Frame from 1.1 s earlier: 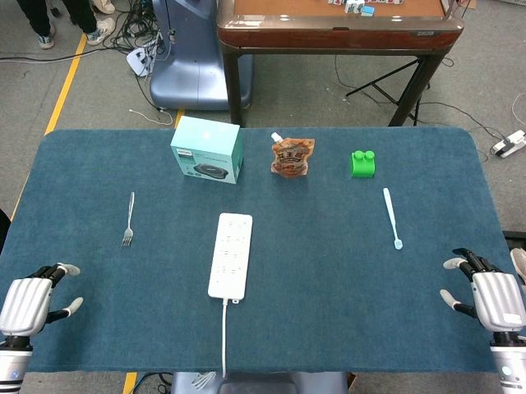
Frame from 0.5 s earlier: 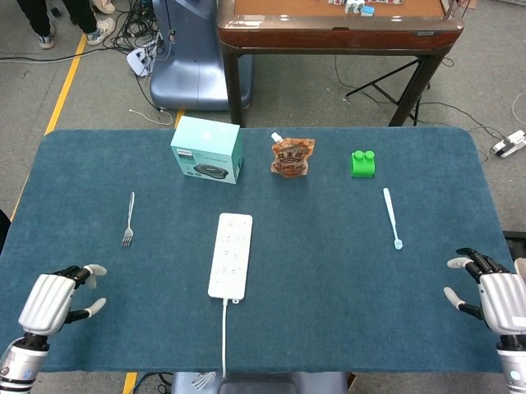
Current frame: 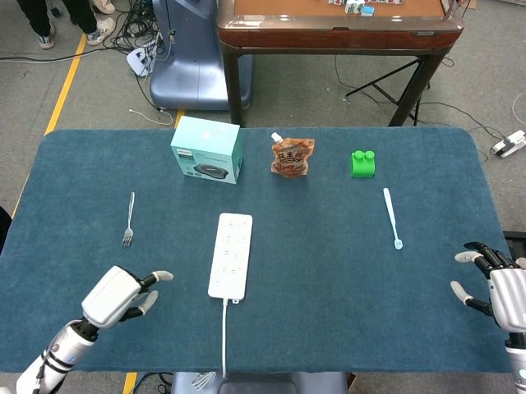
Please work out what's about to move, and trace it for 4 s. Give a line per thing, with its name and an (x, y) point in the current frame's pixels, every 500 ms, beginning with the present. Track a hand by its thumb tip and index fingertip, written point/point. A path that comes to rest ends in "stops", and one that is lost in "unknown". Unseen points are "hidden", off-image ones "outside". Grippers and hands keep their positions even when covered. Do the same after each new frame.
left robot hand: (156, 292)/(172, 277) (190, 296)/(208, 284) (197, 292)/(215, 281) (204, 293)/(221, 280) (208, 293)/(225, 280) (209, 294)/(226, 281) (209, 294)/(226, 282) (197, 281)/(214, 267) (118, 267)/(131, 244)

